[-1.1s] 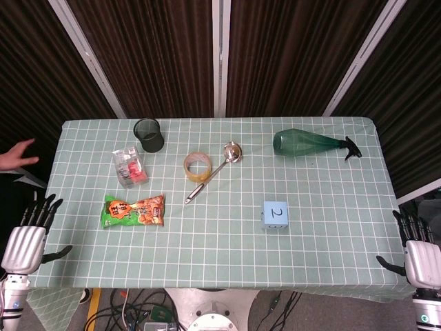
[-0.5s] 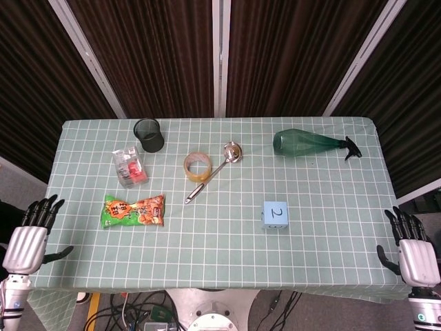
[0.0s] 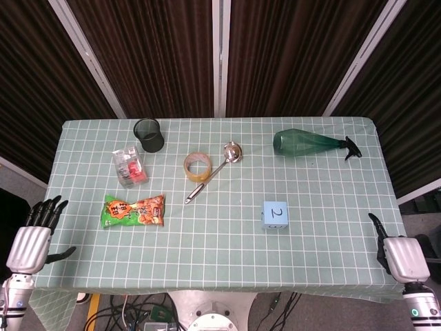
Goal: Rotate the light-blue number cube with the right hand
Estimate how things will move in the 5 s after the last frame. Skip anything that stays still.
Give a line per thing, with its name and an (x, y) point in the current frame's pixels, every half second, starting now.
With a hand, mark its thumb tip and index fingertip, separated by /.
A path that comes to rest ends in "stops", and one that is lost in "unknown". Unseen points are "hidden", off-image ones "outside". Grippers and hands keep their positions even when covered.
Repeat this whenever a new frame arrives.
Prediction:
light-blue number cube: (275, 215) (275, 215) (275, 215) (275, 215) (272, 214) (265, 212) (259, 211) (256, 212) (253, 215) (255, 222) (263, 228)
left robot hand: (76, 248)/(68, 201) (74, 248)/(66, 201) (72, 248)/(63, 201) (69, 248)/(60, 201) (66, 247)/(57, 200) (62, 247)/(52, 200) (59, 248)/(46, 201) (55, 248)/(42, 201) (53, 248)/(39, 201) stops
right robot hand: (379, 258)/(369, 214) (345, 252)/(326, 214) (324, 243)/(303, 210) (311, 241)/(291, 210) (302, 234)/(283, 204) (291, 228)/(271, 199) (279, 225)/(259, 197) (269, 224)/(250, 197) (262, 227)/(242, 201) (259, 233)/(241, 213) (264, 236)/(251, 229)

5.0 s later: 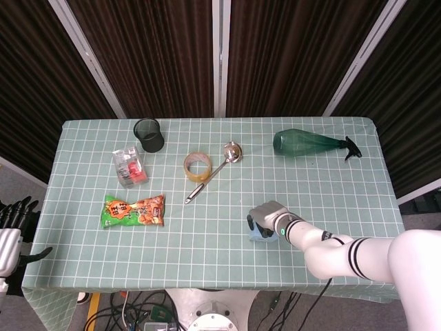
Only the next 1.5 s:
left robot hand: (52, 248)/(38, 201) (53, 248)/(39, 201) (55, 247)/(42, 200) (62, 247)/(50, 199)
right robot hand: (264, 236)/(252, 228) (267, 239)/(252, 228) (298, 224)/(278, 195) (377, 239)/(375, 199)

